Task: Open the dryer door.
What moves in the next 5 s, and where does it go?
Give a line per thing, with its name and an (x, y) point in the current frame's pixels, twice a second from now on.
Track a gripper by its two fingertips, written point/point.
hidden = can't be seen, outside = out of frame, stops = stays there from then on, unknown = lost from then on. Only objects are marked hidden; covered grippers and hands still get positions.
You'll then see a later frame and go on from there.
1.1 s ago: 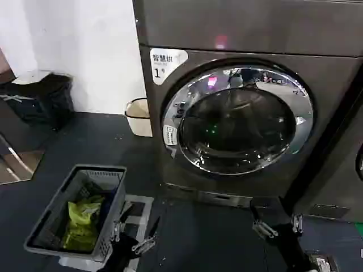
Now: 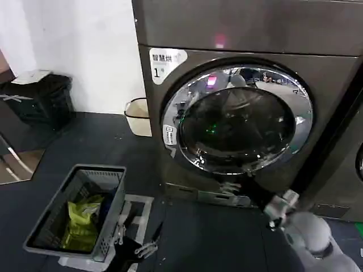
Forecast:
round chrome-rimmed dryer door: (237, 120) (237, 120) (237, 120) (237, 121) (237, 127) (242, 139) (247, 150) (252, 161) (265, 172) (300, 184) (336, 188)
left gripper: (137, 210)/(163, 221) (140, 214)/(164, 226) (136, 213)/(161, 223) (125, 204)/(150, 214) (95, 191)/(123, 201) (120, 177)/(143, 188) (146, 163)/(164, 175) (176, 153)/(189, 167) (218, 171)/(228, 190) (250, 186)/(261, 210) (282, 189)/(298, 216)
right gripper: (211, 176)/(234, 163) (190, 161)/(209, 147) (168, 149)/(186, 136) (162, 154)/(177, 135) (164, 179)/(177, 151) (191, 198)/(196, 168) (217, 218)/(214, 185) (255, 225)/(254, 193) outside outside outside

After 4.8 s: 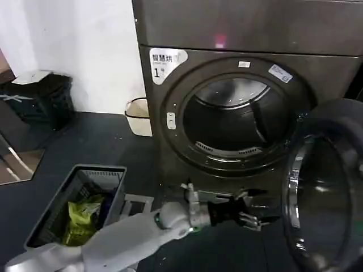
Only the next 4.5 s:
round chrome-rimmed dryer door: (328, 189) (347, 187) (358, 180) (359, 175) stops
left gripper: (267, 192)/(281, 217) (305, 186)/(323, 215) (327, 179)/(348, 206) (328, 170)/(350, 199) (288, 164)/(309, 192) (224, 168)/(240, 194) (162, 177)/(172, 204) (110, 192)/(117, 222) (69, 201)/(72, 229) (59, 198)/(59, 224)

